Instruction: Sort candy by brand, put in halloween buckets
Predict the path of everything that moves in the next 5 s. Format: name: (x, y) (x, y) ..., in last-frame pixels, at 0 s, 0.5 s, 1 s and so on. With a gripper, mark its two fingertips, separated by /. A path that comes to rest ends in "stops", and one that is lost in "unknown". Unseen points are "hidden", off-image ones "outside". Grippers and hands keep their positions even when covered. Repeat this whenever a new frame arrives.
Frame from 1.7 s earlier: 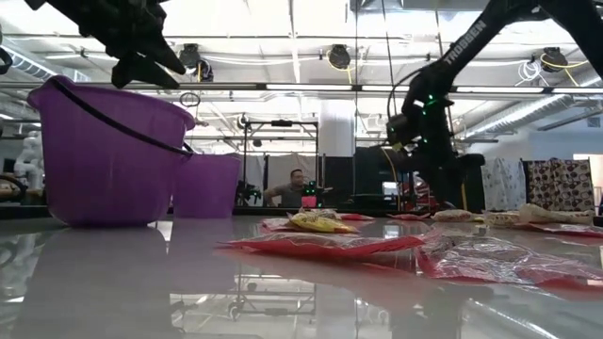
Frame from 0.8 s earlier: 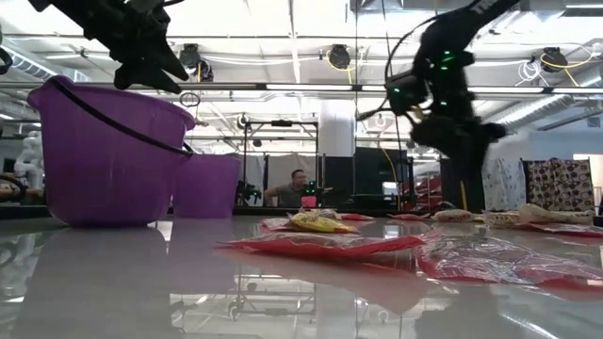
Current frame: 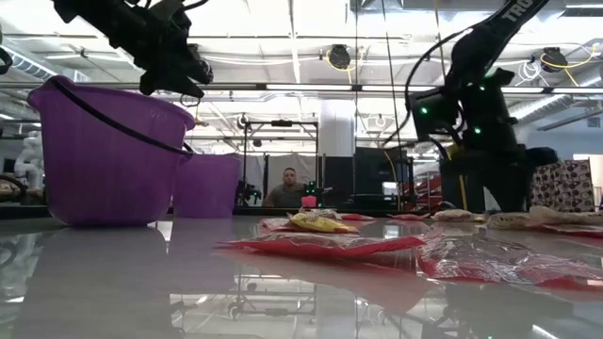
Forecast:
pale yellow candy packet: (514, 220) (342, 94) (227, 38) (148, 52) hidden hidden hidden hidden hidden hidden hidden
yellow candy packet: (322, 223) (322, 223) (322, 223) (322, 223) (322, 223) (322, 223) (322, 223) (322, 223) (321, 222) (298, 194) (227, 106)
robot's left gripper: (203, 95)/(208, 82) (203, 95)/(208, 82) (188, 102)/(194, 90) (174, 91)/(177, 79) (162, 99)/(164, 89) (164, 96)/(162, 85) (180, 83)/(179, 72) (182, 83)/(181, 72) (193, 93)/(194, 82) (195, 100)/(196, 89) (196, 100)/(197, 90)
robot's right gripper: (516, 221)/(517, 221) (331, 116)/(331, 117) (230, 38)/(230, 38) (145, 45)/(145, 45) (145, 82)/(148, 90) (227, 72)/(230, 84) (312, 143)/(313, 149) (320, 188)/(320, 193) (338, 231)/(335, 232) (347, 209)/(347, 209) (227, 71)/(227, 71)

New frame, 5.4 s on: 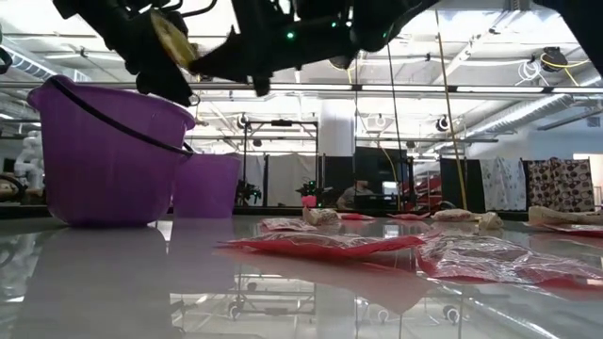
yellow candy packet: (175, 42) (148, 50) hidden hidden hidden hidden hidden hidden hidden hidden hidden
yellow candy packet: (467, 217) (467, 217) (467, 217) (467, 217) (467, 217) (467, 217) (467, 216) (444, 195) (367, 145) (222, 79) (145, 58)
robot's left gripper: (189, 105)/(190, 95) (168, 118)/(166, 110) (156, 126)/(154, 121) (166, 121)/(167, 115) (181, 112)/(186, 103) (191, 105)/(198, 93) (201, 95)/(209, 83) (201, 95)/(209, 83) (195, 101)/(202, 91) (180, 112)/(184, 104) (154, 125)/(153, 119)
robot's right gripper: (191, 69)/(191, 69) (147, 72)/(147, 72) (153, 95)/(158, 103) (271, 96)/(275, 103) (417, 158)/(418, 158) (448, 193)/(456, 192) (460, 222)/(469, 220) (454, 200)/(454, 200) (365, 143)/(365, 143) (208, 42)/(208, 42) (140, 47)/(140, 47)

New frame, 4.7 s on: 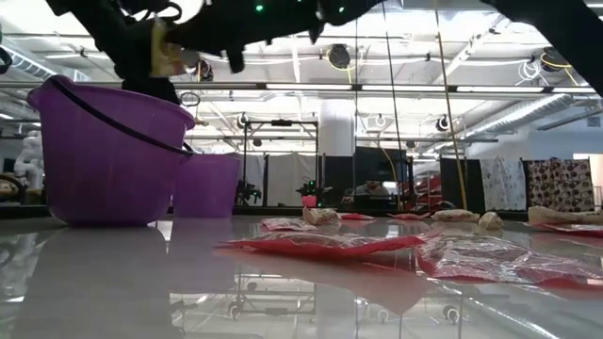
yellow candy packet: (167, 50) (130, 64) hidden hidden hidden hidden hidden hidden hidden hidden hidden
red candy packet: (507, 261) (507, 261) (507, 261) (507, 261) (507, 261) (507, 261) (507, 261) (509, 266) (518, 256) (388, 196) (346, 147)
robot's left gripper: (176, 115)/(178, 106) (154, 124)/(154, 118) (153, 126)/(153, 120) (165, 120)/(166, 114) (220, 108)/(221, 99) (282, 119)/(280, 111) (305, 128)/(301, 124) (285, 143)/(280, 139) (270, 154)/(265, 150) (271, 152)/(266, 146) (318, 110)/(314, 92)
robot's right gripper: (170, 36)/(170, 36) (137, 55)/(137, 55) (142, 60)/(145, 73) (177, 33)/(174, 57) (315, 86)/(318, 100) (417, 38)/(417, 55) (451, 94)/(426, 122) (490, 260)/(454, 260) (481, 283)/(479, 283) (405, 168)/(405, 168) (351, 103)/(351, 103)

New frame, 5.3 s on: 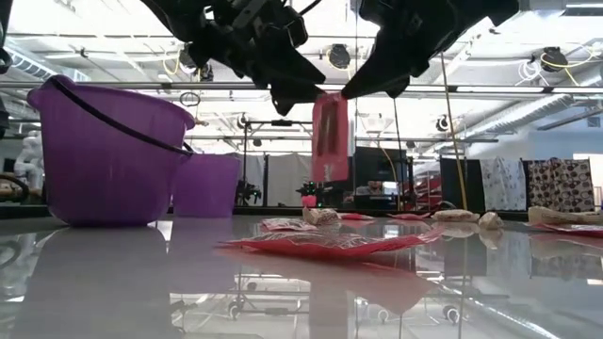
red candy packet: (330, 137) (320, 134) (316, 131) (313, 129) hidden hidden hidden hidden hidden hidden hidden
red candy packet: (578, 230) (578, 230) (578, 230) (578, 230) (578, 230) (578, 230) (578, 230) (578, 230) (578, 230) (577, 230) (570, 220)
robot's left gripper: (325, 98)/(320, 81) (321, 108)/(317, 92) (319, 107)/(318, 104) (299, 91)/(299, 91) (232, 90)/(232, 90) (214, 105)/(218, 105) (243, 93)/(248, 86) (301, 94)/(300, 86) (316, 116)/(314, 110) stops
robot's right gripper: (342, 99)/(342, 99) (335, 98)/(335, 98) (335, 100)/(335, 100) (335, 102)/(335, 102) (335, 104)/(335, 104) (335, 107)/(335, 107) (340, 115)/(341, 116) (445, 165)/(446, 167) outside (600, 224)/outside outside

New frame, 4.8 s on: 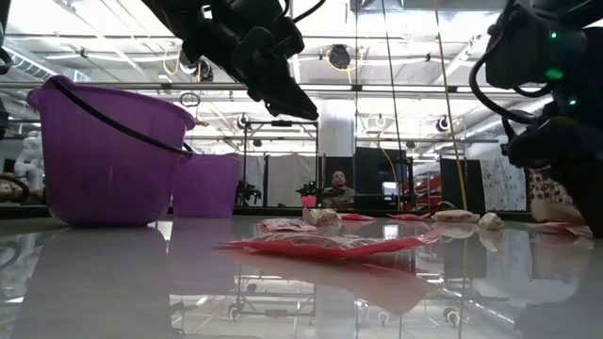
red candy packet: (576, 230) (562, 205) (496, 166) (431, 127) (398, 114) (385, 117) (373, 121) (371, 116) (342, 109) (269, 126) (195, 143)
robot's left gripper: (315, 117)/(313, 111) (315, 118)/(313, 111) (343, 107)/(346, 90) (348, 126)/(351, 107) (352, 110)/(353, 88) (346, 120)/(348, 102) (345, 120)/(346, 108) (344, 111)/(344, 111) (323, 88)/(323, 88) (226, 123)/(226, 123) (196, 135)/(196, 135)
robot's right gripper: outside (591, 205)/(592, 206) (436, 123)/(436, 123) (416, 117)/(416, 117) (415, 126)/(415, 126) (389, 125)/(389, 125) (391, 123)/(391, 123) (382, 116)/(382, 117) (398, 107)/(406, 121) (403, 116)/(416, 126) (408, 150)/(424, 151)

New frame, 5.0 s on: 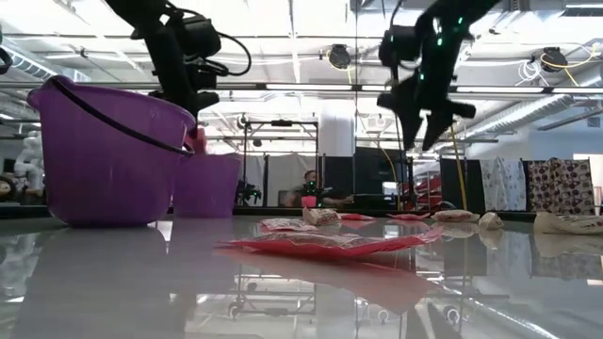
red candy packet: (409, 217) (409, 217) (409, 214) (401, 196) (381, 167) (359, 145) (336, 122) (331, 119) (330, 121) (329, 121) (293, 105)
robot's left gripper: (196, 135)/(196, 135) (194, 136)/(199, 137) (206, 128)/(214, 128) (220, 122)/(226, 122) (265, 103)/(271, 93) (295, 126)/(301, 113) (321, 118)/(326, 103) (323, 125)/(328, 112) (327, 116)/(327, 115) (326, 116)/(326, 115) (290, 96)/(291, 96)
robot's right gripper: (408, 150)/(424, 151) (409, 202)/(424, 202) (421, 215)/(433, 214) (427, 222)/(428, 222) (369, 151)/(369, 151) (341, 130)/(341, 130) (339, 127)/(339, 127) (338, 126)/(338, 126) (338, 126)/(338, 126) (339, 123)/(341, 125) (361, 104)/(371, 114)

